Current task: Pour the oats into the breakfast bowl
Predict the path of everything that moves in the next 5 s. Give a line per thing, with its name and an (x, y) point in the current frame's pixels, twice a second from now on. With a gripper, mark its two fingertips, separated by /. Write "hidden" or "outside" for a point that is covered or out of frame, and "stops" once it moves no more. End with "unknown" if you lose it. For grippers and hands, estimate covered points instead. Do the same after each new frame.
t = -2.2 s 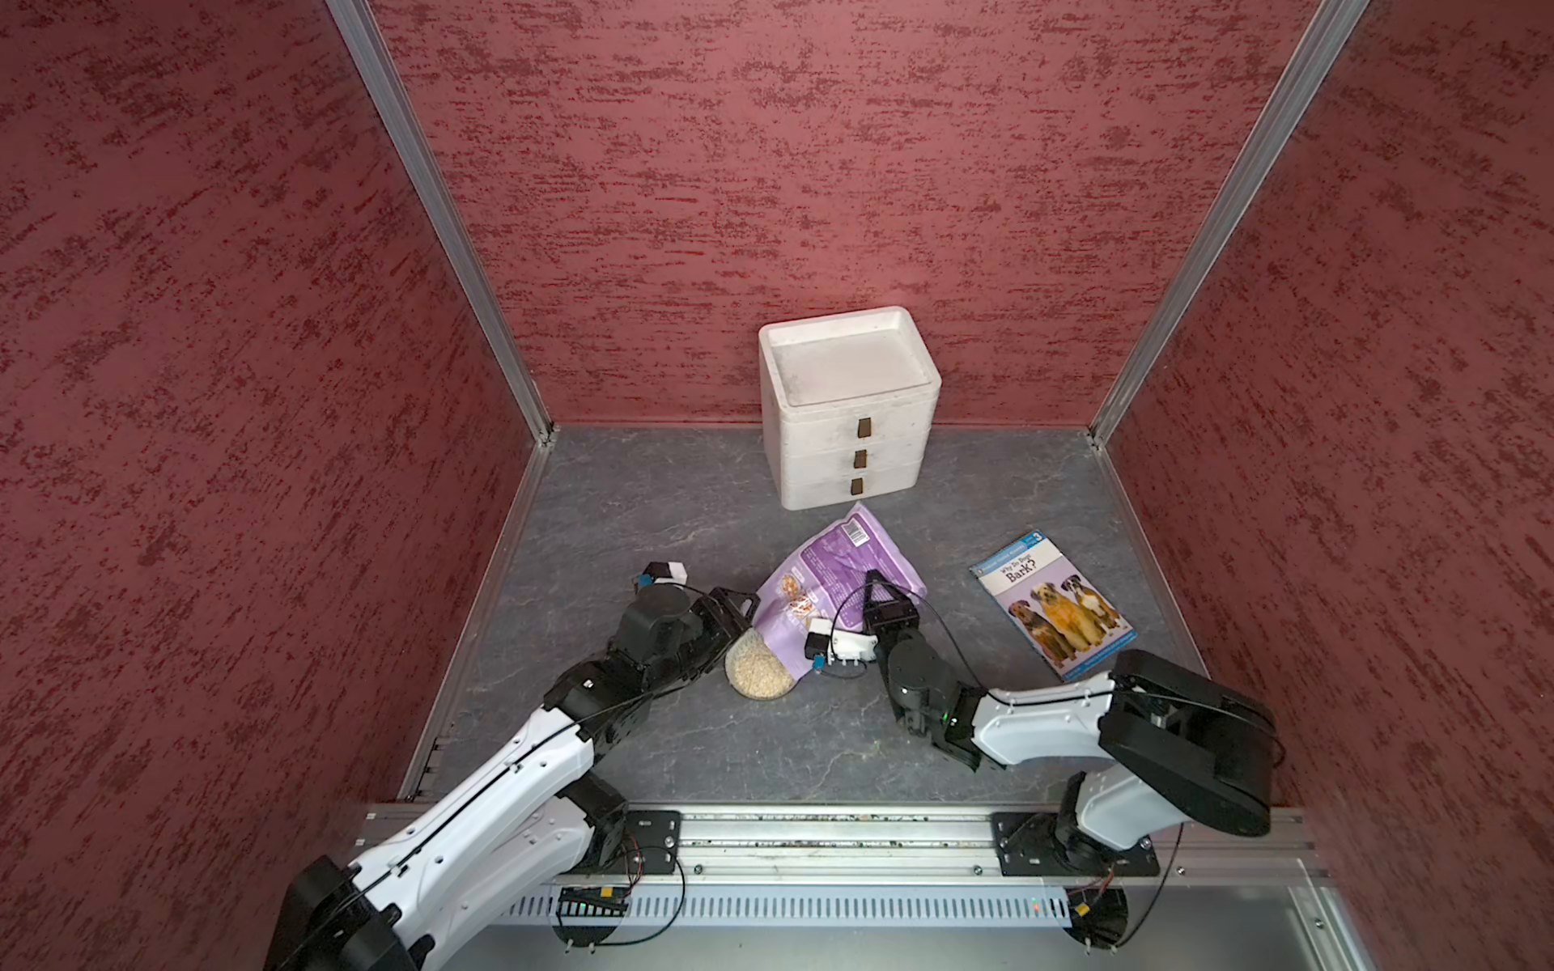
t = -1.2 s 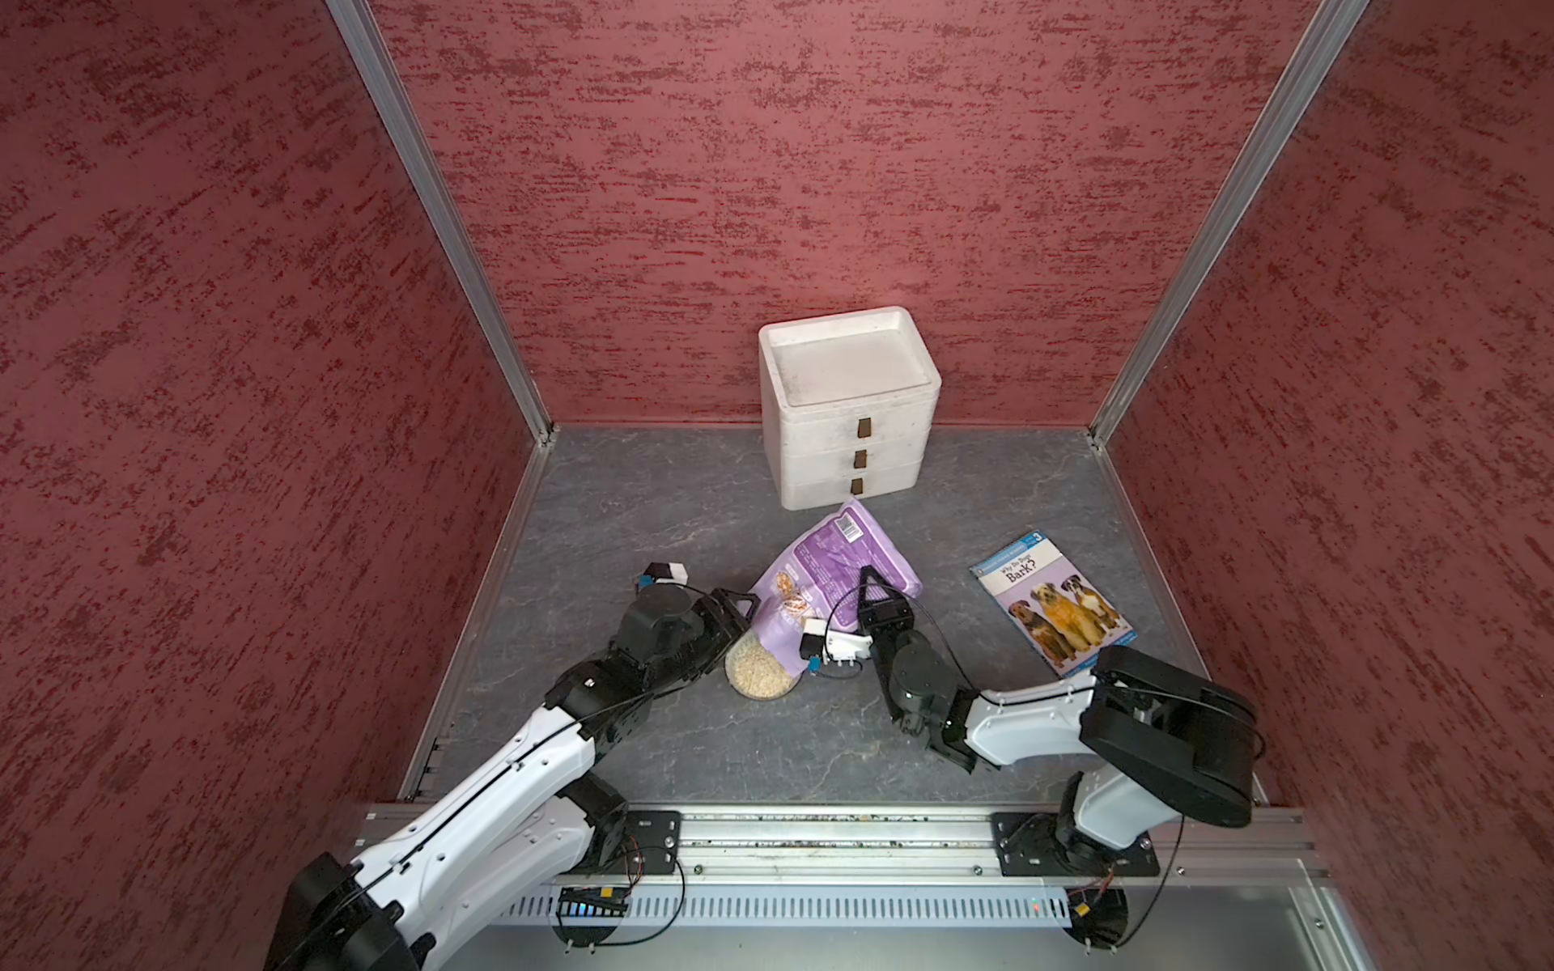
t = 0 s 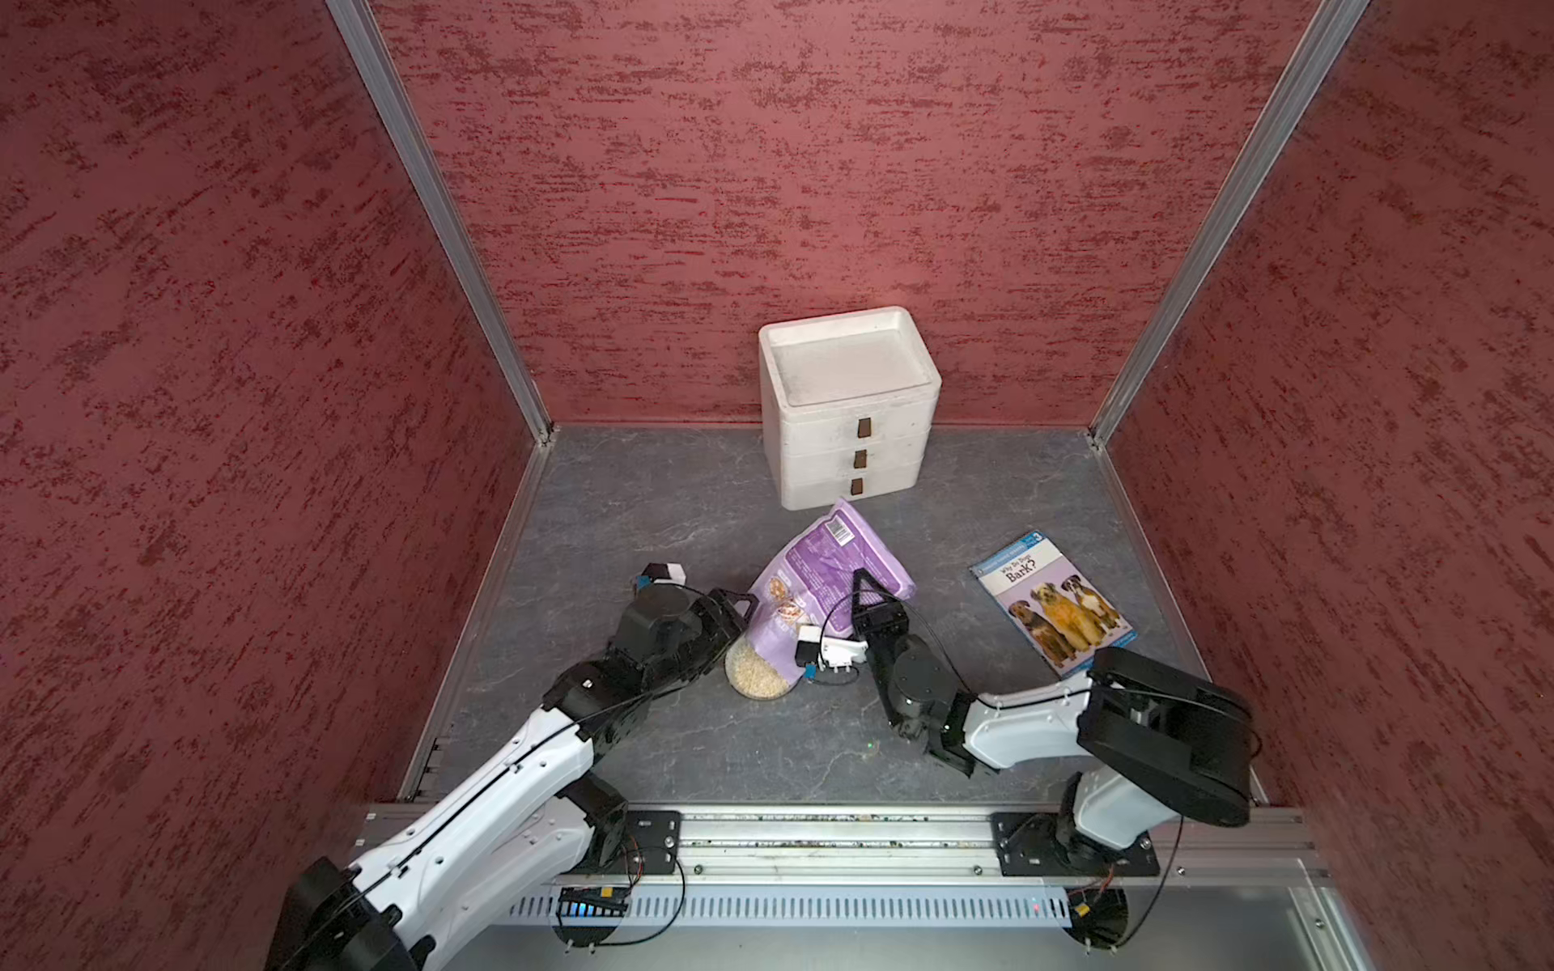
purple oats bag: (823, 585) (839, 593) (838, 607) (830, 612) (857, 600) (868, 597) (857, 604) (858, 608) (860, 616) stops
robot's left gripper: (733, 626)/(756, 601) (732, 623)/(754, 597) (730, 619)/(753, 593) (726, 604)/(749, 579) (711, 592)/(738, 569) (726, 586)/(754, 564) (774, 580)/(806, 561) (811, 567)/(838, 553) (824, 566)/(847, 552) (839, 563)/(852, 556) (851, 541)/(851, 541)
robot's right gripper: (862, 582)/(862, 571) (882, 604)/(886, 589) (886, 626)/(894, 609) (878, 639)/(890, 623) (878, 633)/(895, 620) (882, 624)/(898, 617) (859, 633)/(874, 627) (858, 642)/(880, 633) (854, 644)/(889, 629) (854, 613)/(905, 591) (841, 592)/(887, 571)

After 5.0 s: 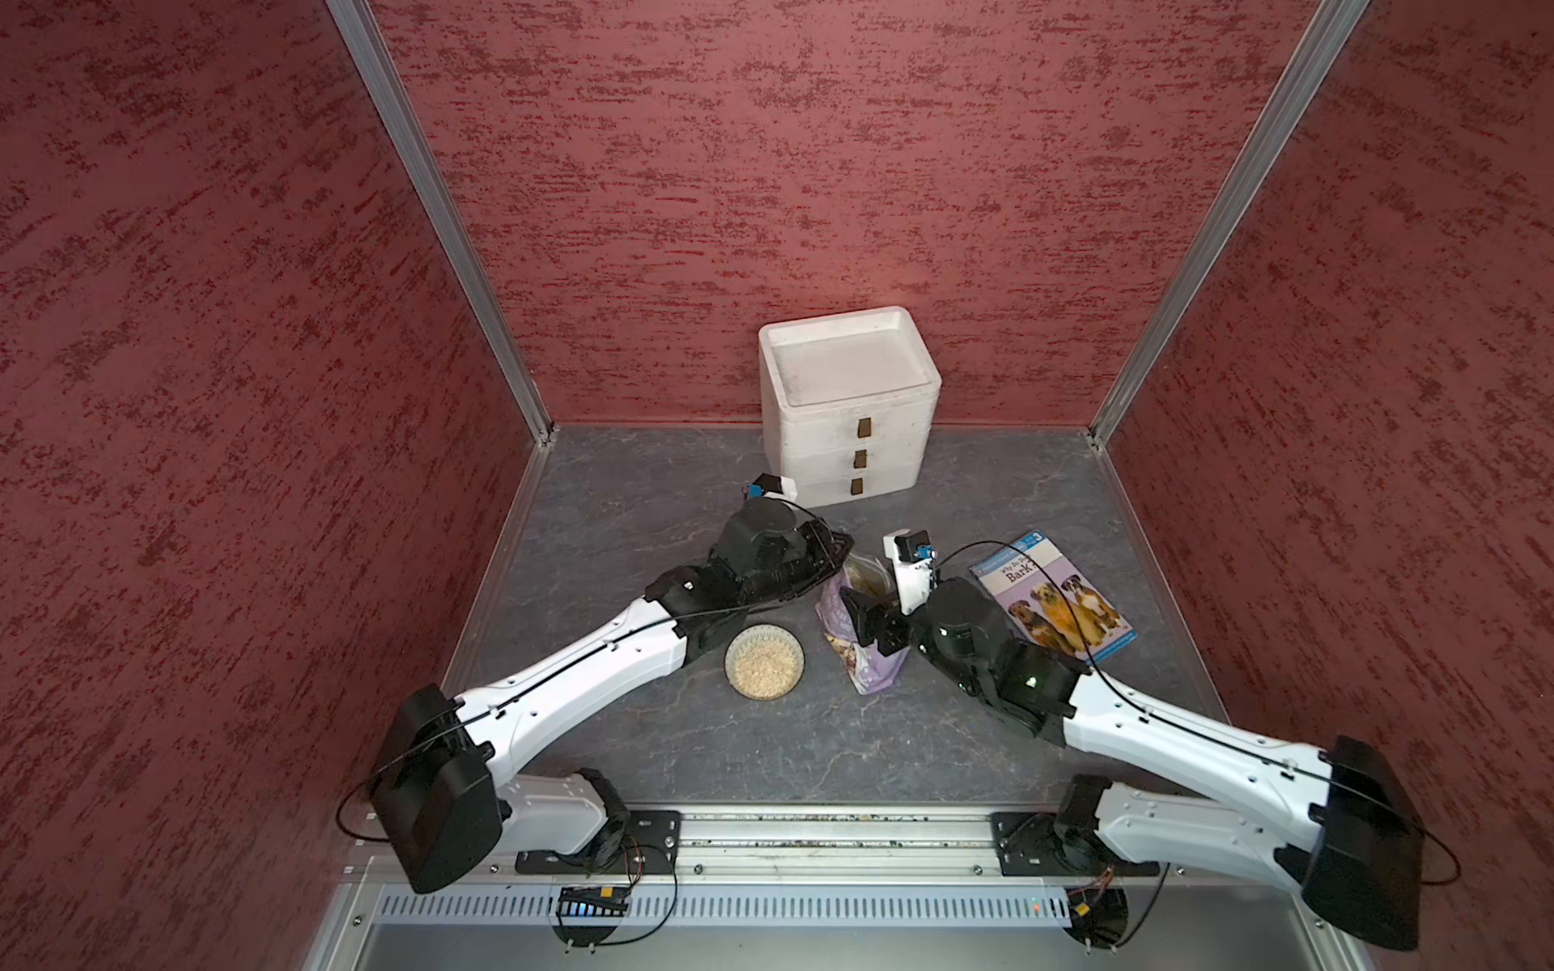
robot's left gripper: (851, 541)/(851, 541) (827, 531)/(839, 523) (793, 564)/(820, 551) (851, 607)/(870, 601) (845, 607)/(856, 603) (847, 613)/(858, 609) (850, 616)/(861, 612) (850, 616)/(861, 612) (850, 617)/(862, 613) (845, 617)/(861, 612) (806, 587)/(829, 581)
robot's right gripper: (841, 592)/(887, 571) (865, 577)/(867, 576) (875, 584)/(895, 575) (872, 583)/(894, 576) (876, 574)/(887, 570) (868, 560)/(871, 559) (859, 552)/(869, 548) (852, 544)/(855, 543) (852, 547)/(881, 539) (869, 560)/(905, 551) (895, 557)/(941, 545)

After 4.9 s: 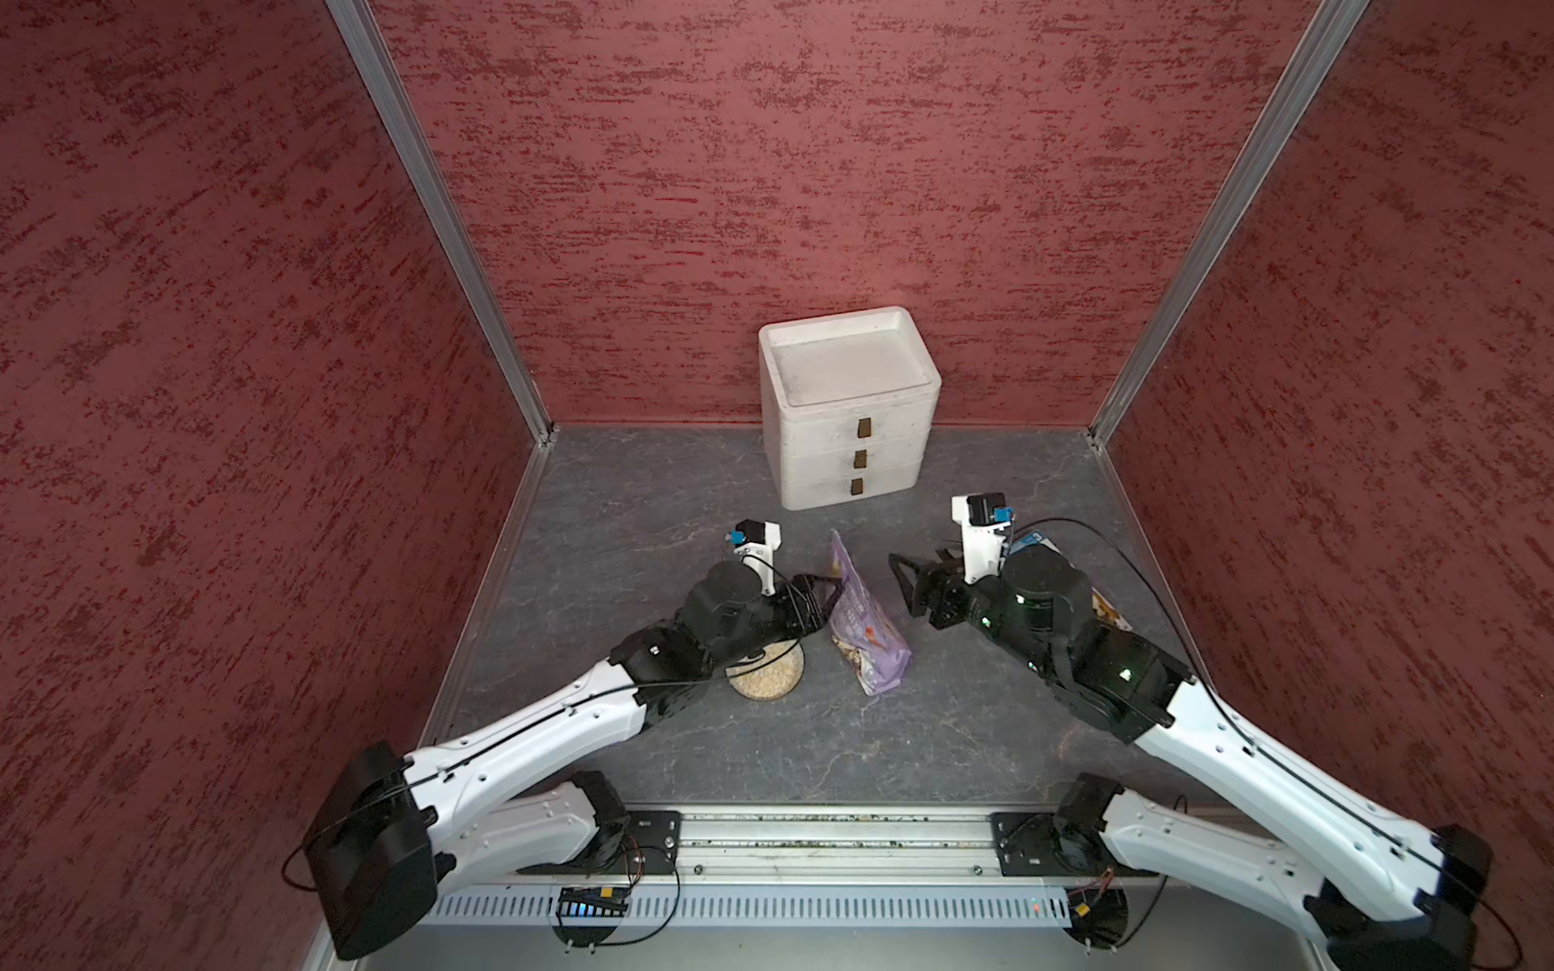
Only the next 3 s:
robot's left gripper: (817, 592)/(842, 585) (774, 583)/(810, 577) (613, 512)/(668, 485) (563, 559)/(618, 532) (581, 549)/(637, 535) (599, 546)/(656, 539) (599, 544)/(656, 537)
robot's right gripper: (891, 557)/(936, 545) (906, 549)/(969, 538) (1003, 498)/(1071, 510) (1010, 537)/(1071, 546) (992, 548)/(1051, 553) stops

